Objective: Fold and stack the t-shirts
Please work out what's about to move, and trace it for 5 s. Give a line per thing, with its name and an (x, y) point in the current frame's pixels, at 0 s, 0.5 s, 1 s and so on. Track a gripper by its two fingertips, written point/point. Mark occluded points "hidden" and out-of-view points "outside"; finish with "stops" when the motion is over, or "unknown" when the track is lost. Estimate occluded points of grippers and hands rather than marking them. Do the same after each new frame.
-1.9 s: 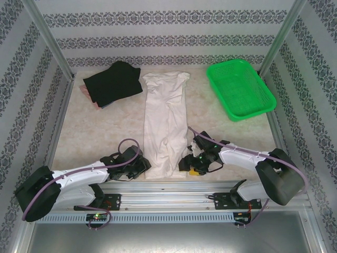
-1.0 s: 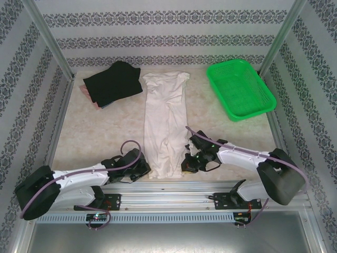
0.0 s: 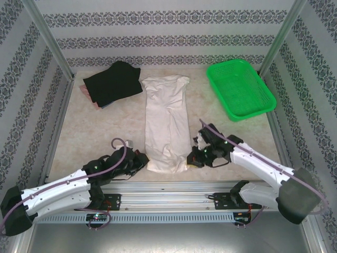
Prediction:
white t-shirt with black print: (167, 125) (167, 117) (167, 110) (165, 105) (164, 102) stops
left gripper: (149, 160)/(148, 161) (150, 137)/(149, 138) (150, 114)/(149, 115) (147, 103)/(146, 105) (144, 97)/(142, 102) (146, 95)/(142, 102) (150, 113)/(148, 115) (155, 104)/(154, 106) (153, 87)/(149, 92) (152, 94)/(149, 98) (151, 102)/(148, 106)
right gripper: (187, 164)/(189, 166) (184, 140)/(185, 142) (181, 117)/(182, 119) (179, 103)/(180, 104) (178, 93)/(182, 97) (178, 94)/(183, 99) (170, 112)/(171, 114) (165, 102)/(166, 103) (173, 91)/(175, 94) (176, 95)/(177, 97) (178, 98)/(181, 101)

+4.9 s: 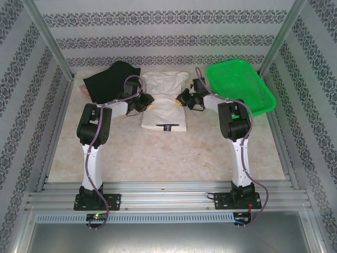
white t-shirt with black print: (165, 101) (165, 101) (165, 101) (165, 101) (165, 105) (167, 126) (171, 137) (172, 134) (171, 129) (171, 126) (171, 124)
left gripper: (152, 103)/(150, 106) (147, 96)/(141, 106) (139, 120)/(132, 132) (147, 122)/(141, 135) (148, 130)/(146, 136) (146, 152)/(145, 154) (146, 158)/(146, 160) (147, 143)/(146, 144) (148, 126)/(147, 127) (148, 117)/(147, 118) (149, 99)/(145, 106)
right gripper: (176, 100)/(178, 102) (186, 87)/(191, 94) (194, 121)/(201, 131) (185, 128)/(190, 137) (183, 129)/(185, 133) (188, 152)/(190, 153) (193, 163)/(194, 164) (194, 145)/(195, 147) (192, 123)/(193, 125) (191, 113)/(192, 115) (192, 101)/(195, 105)

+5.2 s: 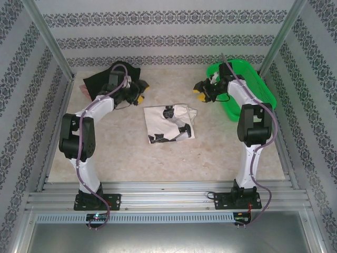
stack of folded shirts with black t-shirt on top: (113, 85) (113, 85) (113, 85) (113, 85) (113, 85) (113, 85) (112, 95) (110, 107) stops
left gripper: (148, 87)/(142, 100) (146, 87)/(140, 99) (160, 112)/(154, 120) (150, 91)/(143, 100) (140, 70)/(132, 80) (134, 82)/(128, 88) (129, 100)/(125, 104) (126, 113)/(121, 118) (144, 126)/(132, 137) (152, 127)/(141, 138) (156, 127)/(147, 137)
right gripper: (193, 91)/(199, 98) (186, 103)/(189, 105) (182, 122)/(183, 124) (181, 113)/(186, 118) (181, 104)/(190, 111) (170, 111)/(183, 118) (177, 115)/(192, 125) (180, 119)/(195, 128) (186, 122)/(200, 130) (188, 124)/(201, 133) (184, 122)/(196, 131)

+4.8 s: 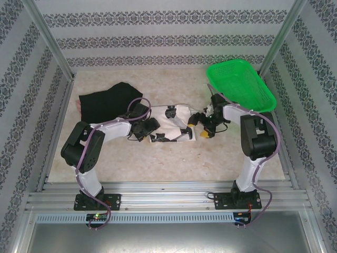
white t-shirt with black print: (171, 123) (170, 123) (147, 111) (124, 100) (109, 91) (107, 93) (108, 101) (108, 103) (108, 106) (108, 106) (107, 101)
left gripper: (156, 127)/(146, 139) (156, 126)/(149, 134) (134, 116)/(128, 123) (112, 105)/(108, 111) (97, 93)/(94, 100) (96, 94)/(92, 102) (95, 103)/(90, 112) (91, 97)/(85, 106) (87, 91)/(80, 101) (120, 109)/(114, 115) (122, 106)/(117, 111)
right gripper: (189, 125)/(202, 135) (177, 118)/(189, 125) (156, 107)/(165, 114) (135, 96)/(141, 102) (120, 88)/(126, 94) (119, 89)/(124, 96) (127, 94)/(133, 100) (144, 91)/(153, 96) (162, 88)/(172, 93) (188, 128)/(200, 134) (191, 134)/(203, 139)

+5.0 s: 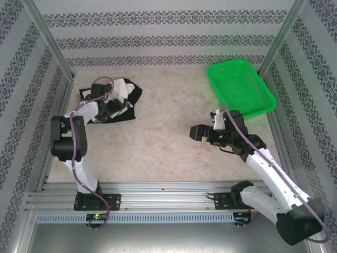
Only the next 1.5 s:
white t-shirt with black print: (107, 101) (103, 86) stops
stack of folded shirts with black t-shirt on top: (109, 102) (105, 89) stops
left gripper: (122, 106)/(117, 111) (116, 94)/(112, 99) (112, 121)/(107, 129) (116, 126)/(114, 133)
right gripper: (191, 134)/(203, 139) (196, 133)/(209, 138) (227, 133)/(235, 140) (216, 124)/(223, 130)

